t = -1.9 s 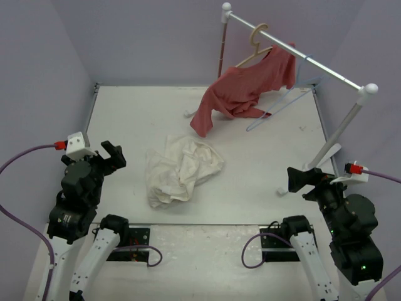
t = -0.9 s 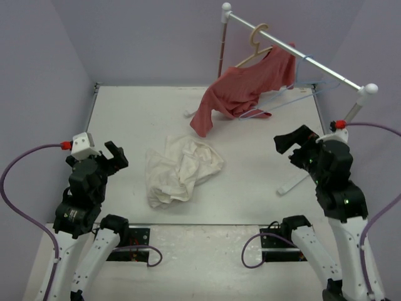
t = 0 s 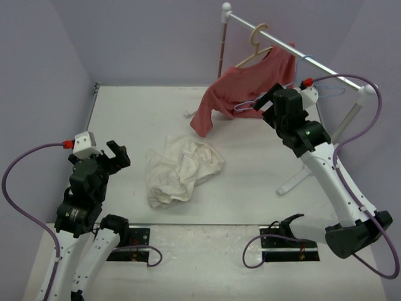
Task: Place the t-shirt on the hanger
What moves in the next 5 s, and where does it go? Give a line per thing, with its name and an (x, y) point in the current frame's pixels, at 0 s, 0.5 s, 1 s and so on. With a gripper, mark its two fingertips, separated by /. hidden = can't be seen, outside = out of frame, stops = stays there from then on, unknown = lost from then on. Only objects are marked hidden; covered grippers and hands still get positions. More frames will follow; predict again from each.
blue wire hanger: (293, 91) (293, 93) (293, 96) (298, 97) (300, 98) (311, 102) (308, 102) (305, 102) (303, 102) (307, 104) (318, 110)
robot's right gripper: (258, 102)/(277, 119) (252, 96)/(270, 112) (258, 115)/(271, 126) (273, 117)/(274, 118) (275, 120)/(276, 121) (271, 124)/(282, 131) (273, 123)/(283, 129) (275, 117)/(285, 122) (278, 121)/(291, 128) (284, 127)/(291, 131) (285, 127)/(293, 131)

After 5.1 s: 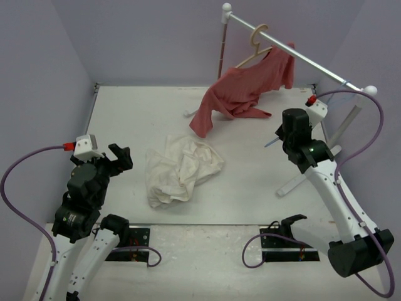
blue wire hanger: (320, 110) (321, 112) (320, 110) (316, 108) (312, 107) (307, 112) (298, 119) (287, 128) (266, 149) stops
robot's left gripper: (103, 154)/(128, 148) (103, 154)/(128, 148) (103, 154)/(128, 148) (103, 154)/(127, 147) (103, 154)/(128, 148) (103, 154)/(127, 148) (103, 154)/(127, 148) (112, 151)/(137, 146) (156, 167)/(178, 172) (167, 191)/(184, 196) (185, 181)/(185, 181)
robot's right gripper: (285, 127)/(293, 131) (277, 127)/(290, 134) (277, 124)/(290, 133) (282, 126)/(286, 130) (284, 132)/(285, 133) (287, 133)/(288, 133) (286, 132)/(286, 132) (274, 163)/(274, 163) (264, 182)/(264, 182) stops

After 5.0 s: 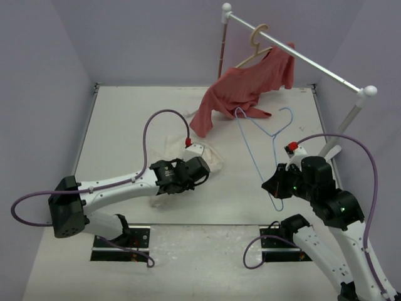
blue wire hanger: (264, 150) (272, 144) (281, 137) (282, 138) (284, 138) (283, 138) (276, 140) (252, 150) (234, 157) (237, 154) (241, 150)
white t-shirt: (181, 169) (187, 175) (194, 181) (194, 181) (194, 181) (194, 181) (193, 180) (187, 175) (182, 170) stops
robot's left gripper: (187, 178)/(187, 178) (214, 166)/(232, 176) (206, 178)/(218, 183) (223, 215)/(235, 225) (222, 214)/(228, 219) (219, 212)/(225, 216) (213, 208)/(213, 208) (174, 139)/(174, 139) (182, 128)/(182, 128) (176, 124)/(176, 124) (177, 125)/(177, 125)
robot's right gripper: (263, 185)/(263, 185) (273, 175)/(273, 175) (273, 174)/(273, 174) (279, 172)/(279, 172) (277, 174)/(277, 174) (275, 175)/(276, 175) (272, 175)/(272, 175) (251, 189)/(251, 189) (252, 191)/(253, 191) (253, 189)/(253, 189) (258, 183)/(258, 182)

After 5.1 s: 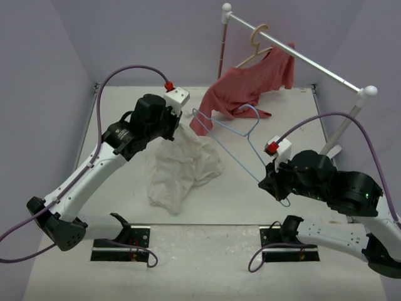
blue wire hanger: (241, 150) (230, 159) (229, 159) (217, 161) (211, 168) (200, 147) (203, 131) (199, 124) (196, 123) (200, 124) (199, 135)
white t-shirt: (182, 167) (180, 165) (180, 164) (181, 164) (182, 164) (182, 152) (186, 144) (183, 138) (180, 133) (181, 133) (184, 139)
robot's left gripper: (177, 125)/(177, 125) (178, 121)/(178, 121) (176, 120)/(176, 120) (179, 121)/(179, 121) (193, 127)/(193, 127) (192, 112)/(192, 112) (177, 101)/(177, 101) (196, 112)/(196, 112) (189, 113)/(203, 127) (164, 97)/(188, 112) (173, 101)/(187, 133)
robot's right gripper: (259, 183)/(259, 183) (253, 189)/(253, 189) (249, 190)/(249, 189) (241, 194)/(241, 193) (238, 192)/(238, 192) (219, 173)/(219, 173) (219, 163)/(219, 163) (205, 151)/(206, 150) (206, 153)/(206, 153) (207, 156)/(208, 156) (218, 165)/(218, 165)

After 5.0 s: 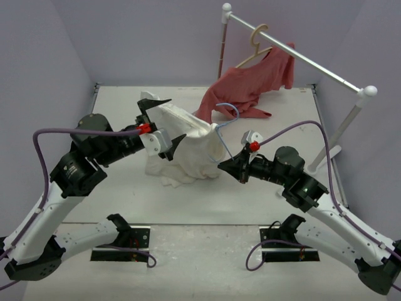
blue wire hanger: (199, 135) (192, 145) (186, 144) (176, 150) (167, 164) (168, 170) (170, 167) (169, 158) (168, 145) (174, 140) (186, 127)
white t-shirt: (184, 139) (179, 152) (173, 156) (168, 161) (162, 168) (161, 171) (164, 172) (169, 170) (177, 165) (183, 160) (186, 150)
robot's left gripper: (173, 100)/(187, 133) (203, 126)/(203, 138) (199, 135)/(199, 136) (175, 137)/(175, 138) (170, 154)/(170, 154) (175, 158)/(176, 159) (176, 156)/(176, 156) (173, 153)/(173, 153) (166, 136)/(167, 136) (176, 137)/(176, 138) (199, 91)/(199, 92)
robot's right gripper: (218, 165)/(218, 165) (221, 171)/(221, 171) (220, 167)/(220, 167) (227, 159)/(240, 145) (215, 140)/(228, 138) (197, 172)/(206, 165) (195, 176)/(200, 173) (233, 145)/(234, 145) (241, 145)/(241, 145) (235, 131)/(235, 131) (183, 122)/(184, 122)

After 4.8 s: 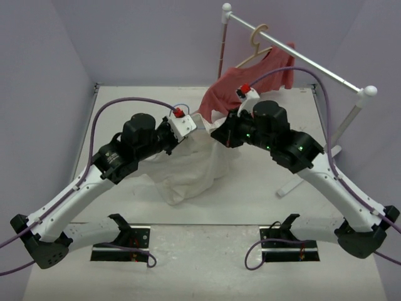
blue wire hanger: (183, 134) (190, 118) (193, 150) (198, 154) (201, 159) (203, 160) (211, 158) (228, 156) (245, 163) (247, 158) (244, 145)
white t-shirt: (184, 159) (189, 137) (191, 171) (196, 174) (200, 178) (201, 178) (206, 174) (215, 166) (228, 171) (231, 168) (226, 157)
robot's left gripper: (186, 131)/(186, 132) (197, 98)/(198, 99) (193, 139)/(193, 140) (198, 150)/(198, 150) (202, 153)/(202, 154) (203, 155)/(203, 155) (198, 132)/(205, 157) (148, 114)/(173, 125) (173, 120)/(189, 144) (188, 134)/(188, 134) (162, 116)/(162, 116)
robot's right gripper: (212, 134)/(213, 134) (193, 129)/(194, 129) (202, 163)/(213, 154) (227, 157)/(239, 144) (211, 155)/(220, 138) (199, 135)/(202, 131) (210, 133)/(210, 133) (232, 126)/(233, 126) (255, 136)/(255, 136) (263, 134)/(263, 134) (266, 121)/(266, 121)

